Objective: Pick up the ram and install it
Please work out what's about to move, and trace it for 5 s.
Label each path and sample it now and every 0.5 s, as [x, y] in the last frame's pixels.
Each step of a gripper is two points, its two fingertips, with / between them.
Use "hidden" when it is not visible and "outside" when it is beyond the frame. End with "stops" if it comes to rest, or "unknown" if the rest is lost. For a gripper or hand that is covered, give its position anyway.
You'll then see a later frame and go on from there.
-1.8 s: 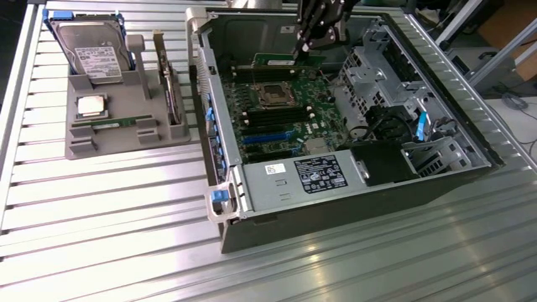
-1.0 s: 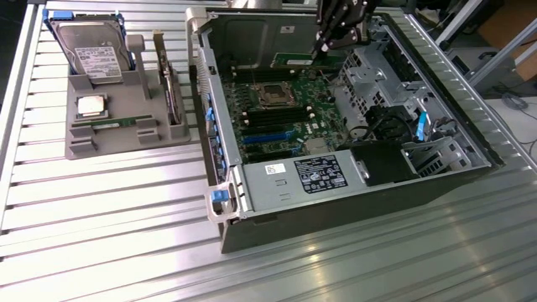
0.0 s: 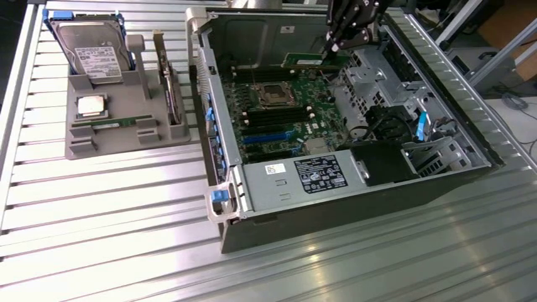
green RAM stick: [316, 60] [326, 62] stops
black robot gripper: [324, 60]/[322, 55] [333, 61]/[331, 57] stops

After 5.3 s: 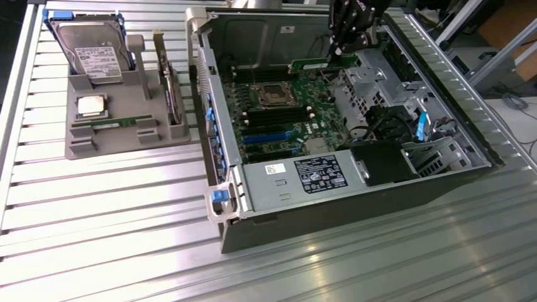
green RAM stick: [323, 65] [322, 66] [321, 68] [321, 70] [320, 71] [319, 73] [319, 74] [318, 75] stops
black robot gripper: [330, 64]/[328, 60] [329, 66]/[327, 62] [328, 68]/[326, 63] [327, 70]/[326, 65] [327, 71]/[325, 67] [326, 72]/[324, 68] [326, 74]/[324, 70] [325, 75]/[323, 71] stops

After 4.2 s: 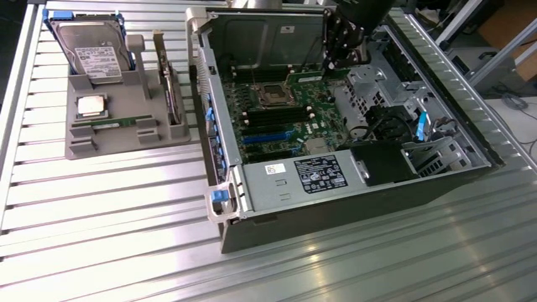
green RAM stick: [318, 76] [317, 77] [317, 79] [316, 80] [316, 81] [315, 82] [315, 84] [314, 86] [313, 87] stops
black robot gripper: [325, 76]/[323, 72] [324, 77]/[322, 73] [324, 79]/[322, 74] [323, 80]/[321, 75] [322, 81]/[321, 77] [322, 82]/[320, 78] [321, 83]/[319, 79] [320, 85]/[318, 81] [319, 86]/[318, 82] stops

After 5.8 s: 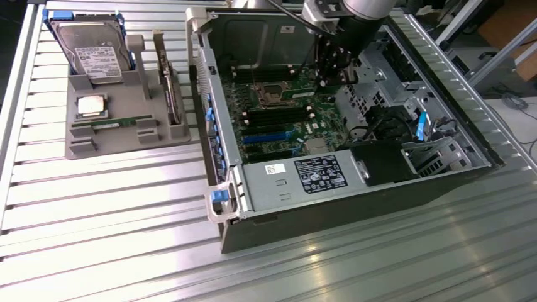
green RAM stick: [311, 92] [310, 94] [309, 95] [308, 96] [306, 97] [305, 98] [302, 99] [299, 101] [298, 103] [295, 105] [292, 106]
black robot gripper: [317, 92]/[315, 88] [316, 94]/[314, 90] [315, 95]/[313, 91] [314, 96]/[312, 92] [312, 96]/[311, 92] [311, 97]/[309, 93] [308, 99]/[307, 95] [305, 101]/[303, 97] [304, 103]/[302, 99] [301, 105]/[299, 101] [298, 106]/[296, 102]

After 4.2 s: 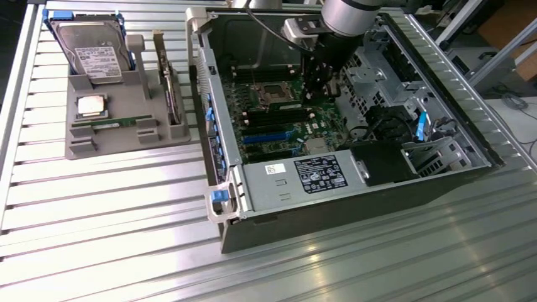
green RAM stick: [297, 104] [294, 106] [291, 107] [288, 109] [285, 110] [285, 111] [284, 112] stops
black robot gripper: [303, 104]/[301, 100] [300, 106]/[298, 101] [297, 107]/[295, 103] [294, 109]/[292, 104] [291, 110]/[289, 106] [290, 111]/[289, 107] [289, 112]/[288, 108] stops

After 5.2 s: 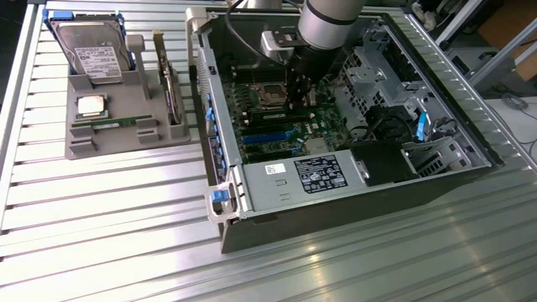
black robot gripper: [287, 114]/[285, 110] [287, 115]/[285, 110] [287, 115]/[286, 109] [288, 116]/[286, 109] [288, 117]/[286, 109] [289, 112]/[287, 104] [295, 110]/[293, 102] [305, 109]/[302, 100] [317, 108]/[314, 99] [324, 106]/[320, 97] [328, 104]/[325, 95]

